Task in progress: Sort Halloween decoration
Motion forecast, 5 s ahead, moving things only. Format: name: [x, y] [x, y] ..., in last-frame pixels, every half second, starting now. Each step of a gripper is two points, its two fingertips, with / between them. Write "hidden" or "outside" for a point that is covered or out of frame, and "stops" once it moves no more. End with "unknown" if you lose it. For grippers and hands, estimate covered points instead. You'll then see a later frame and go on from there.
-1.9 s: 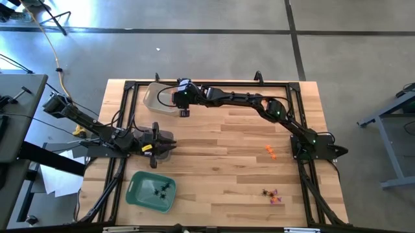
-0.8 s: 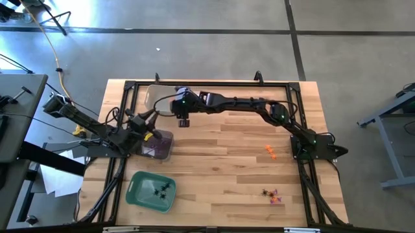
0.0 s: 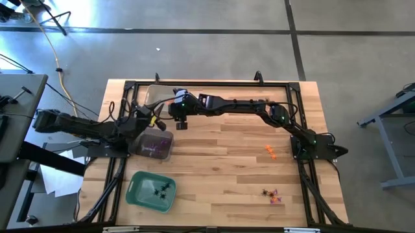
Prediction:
robot's left gripper: [162, 102]/[164, 103] [163, 95]/[165, 96] [165, 91]/[167, 93] [164, 91]/[166, 93] [170, 94]/[171, 96] [172, 100]/[173, 102] [168, 108]/[169, 110] [158, 107]/[159, 109] stops
robot's right gripper: [170, 113]/[170, 106] [171, 102]/[172, 95] [169, 102]/[170, 95] [169, 103]/[170, 95] [178, 102]/[178, 95] [196, 89]/[197, 85] [227, 86]/[227, 84] [247, 82]/[249, 80] [258, 98]/[260, 96] [263, 113]/[267, 110] [263, 111]/[269, 108]

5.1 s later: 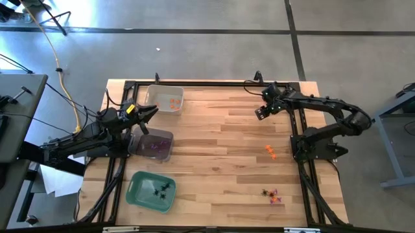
orange toy spider: hidden hidden hidden hidden [224, 83] [212, 82] [190, 83] [175, 87] [174, 91] [174, 95] [175, 99]
robot's right gripper: [262, 112]/[268, 109] [261, 115]/[267, 112] [263, 115]/[264, 114] [260, 112]/[260, 112] [230, 92]/[230, 92] [212, 82]/[212, 82] [189, 85]/[189, 85] [173, 89]/[173, 89] [174, 92]/[174, 92] [174, 101]/[174, 101] [172, 102]/[175, 97]

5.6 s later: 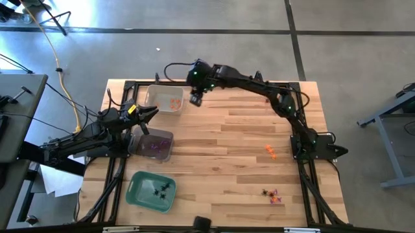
robot's right gripper: [192, 93]/[194, 88] [221, 99]/[223, 93] [248, 102]/[251, 98] [265, 107]/[269, 104] [270, 102]/[274, 100] [270, 102]/[275, 101] [271, 107]/[276, 105] [272, 105]/[276, 104] [272, 106]/[277, 104] [268, 107]/[272, 104] [264, 107]/[267, 105]

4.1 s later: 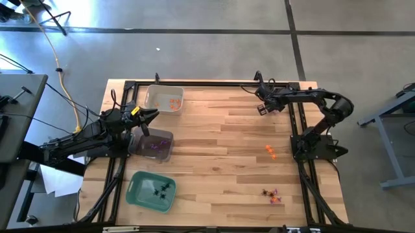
black toy spider: hidden hidden hidden hidden hidden hidden [217, 101] [196, 109] [194, 110] stops
robot's left gripper: [158, 111]/[159, 113] [158, 111]/[159, 113] [158, 111]/[159, 113] [158, 111]/[159, 113] [158, 111]/[159, 113] [159, 112]/[160, 114] [170, 115]/[170, 118] [182, 113]/[183, 115] [188, 114]/[189, 119] [187, 109]/[189, 116] [189, 107]/[191, 115]
robot's right gripper: [271, 107]/[276, 104] [267, 106]/[271, 104] [264, 107]/[266, 106] [264, 106]/[264, 106] [261, 103]/[261, 103] [231, 99]/[231, 99] [219, 103]/[219, 103] [196, 114]/[196, 114] [194, 115]/[194, 115] stops

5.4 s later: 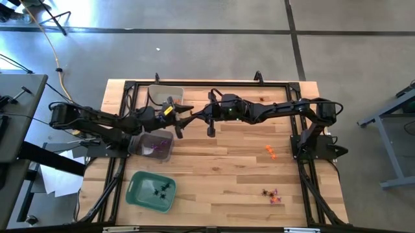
green plastic tub: [151, 192] [151, 192] [151, 192] [151, 192] [153, 192] [155, 193] [159, 196] stops
black toy spider: [191, 113] [192, 113] [194, 112] [189, 125] [177, 152] [165, 179] [163, 194] [165, 196] stops
robot's left gripper: [195, 108]/[197, 116] [196, 112]/[196, 113] [196, 112]/[196, 112] [190, 125]/[190, 125] [160, 178]/[160, 178] [154, 187]/[154, 187] [162, 192]/[163, 193] [157, 197]/[158, 198] [163, 181]/[163, 183] [171, 157]/[170, 161] [189, 130]/[189, 134]
robot's right gripper: [192, 117]/[192, 117] [192, 117]/[192, 117] [195, 112]/[195, 109] [203, 111]/[204, 105] [205, 113]/[207, 108] [207, 113]/[209, 107] [207, 118]/[209, 113] [208, 116]/[210, 110] [214, 120]/[216, 114] [217, 121]/[219, 116] [247, 128]/[249, 123]

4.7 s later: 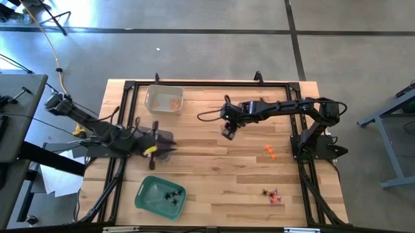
robot's left gripper: [177, 145]/[177, 149] [195, 127]/[195, 130] [198, 121]/[198, 125] [197, 113]/[197, 117] [197, 113]/[197, 116] [197, 113]/[197, 116] [197, 113]/[197, 117] [197, 114]/[197, 117] [197, 115]/[197, 118] [197, 118]/[198, 121] [197, 119]/[197, 123]
robot's right gripper: [228, 126]/[231, 122] [257, 121]/[259, 116] [258, 102]/[262, 99] [261, 99]/[265, 96] [258, 99]/[263, 97] [258, 100]/[261, 98] [260, 99]/[260, 99] [256, 97]/[256, 97] [244, 101]/[244, 101] [249, 103]/[249, 103] [251, 103]/[256, 101]

